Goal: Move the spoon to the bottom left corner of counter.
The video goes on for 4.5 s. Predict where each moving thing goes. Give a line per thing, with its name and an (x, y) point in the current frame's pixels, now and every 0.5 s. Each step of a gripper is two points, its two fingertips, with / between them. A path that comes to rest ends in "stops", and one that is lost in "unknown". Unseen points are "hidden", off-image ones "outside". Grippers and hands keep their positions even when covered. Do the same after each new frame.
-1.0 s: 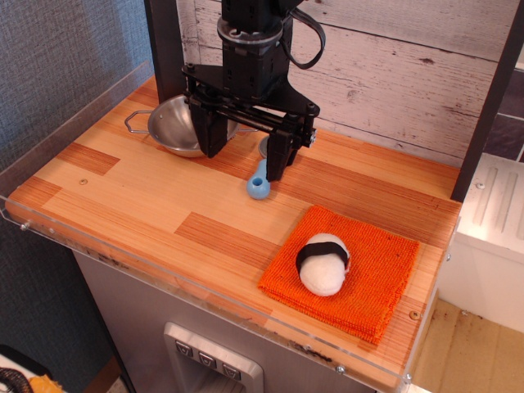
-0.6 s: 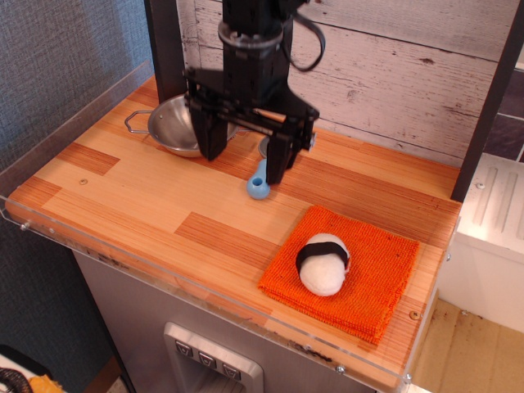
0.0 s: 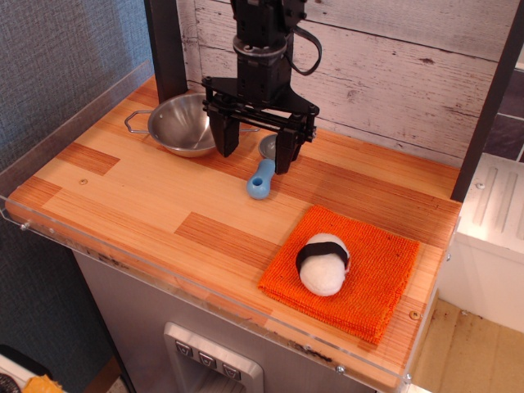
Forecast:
blue-handled gray spoon: (265, 166) (265, 166) (264, 166) (253, 137) (164, 102) (101, 161) (87, 174) stops
black robot gripper: (228, 155)/(282, 172) (230, 167)/(280, 184) (241, 181)/(275, 192) (235, 155)/(265, 164) (137, 116)/(169, 127) (72, 176)/(98, 188) (57, 190)/(80, 202) (56, 183)/(88, 197) (65, 149)/(112, 168) (107, 140)/(160, 154)

